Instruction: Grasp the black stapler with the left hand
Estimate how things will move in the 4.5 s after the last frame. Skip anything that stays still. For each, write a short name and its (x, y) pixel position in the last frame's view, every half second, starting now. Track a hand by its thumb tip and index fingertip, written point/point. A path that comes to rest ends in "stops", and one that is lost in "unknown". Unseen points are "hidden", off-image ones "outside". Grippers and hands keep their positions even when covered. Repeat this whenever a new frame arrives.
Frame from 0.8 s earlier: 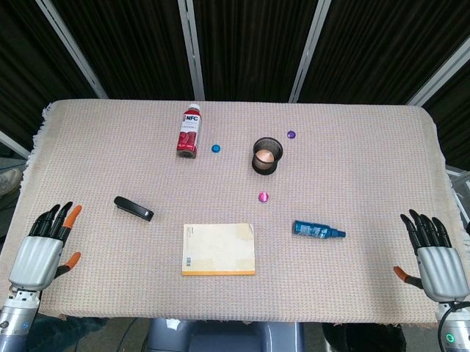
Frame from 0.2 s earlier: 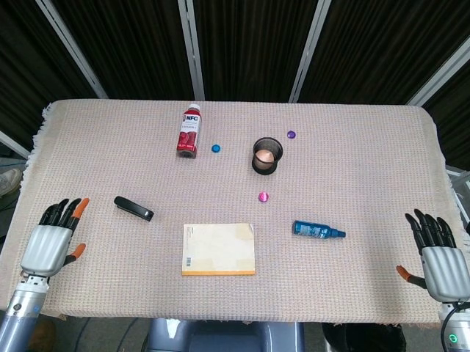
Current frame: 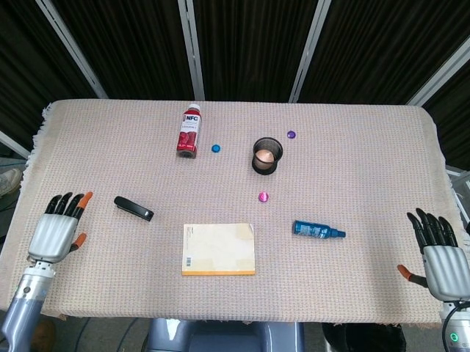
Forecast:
black stapler: (134, 209) (134, 209) (134, 209) (136, 208) (164, 211) (205, 226) (225, 242) (218, 246) stops
left robot hand: (84, 235)/(91, 192) (105, 219)/(115, 184) (123, 216)/(131, 191) (130, 214)/(134, 194) (157, 217)/(161, 198) (198, 232)/(205, 213) (218, 247)/(227, 229) (213, 251)/(225, 231) (205, 252)/(231, 215) (107, 241)/(110, 196)

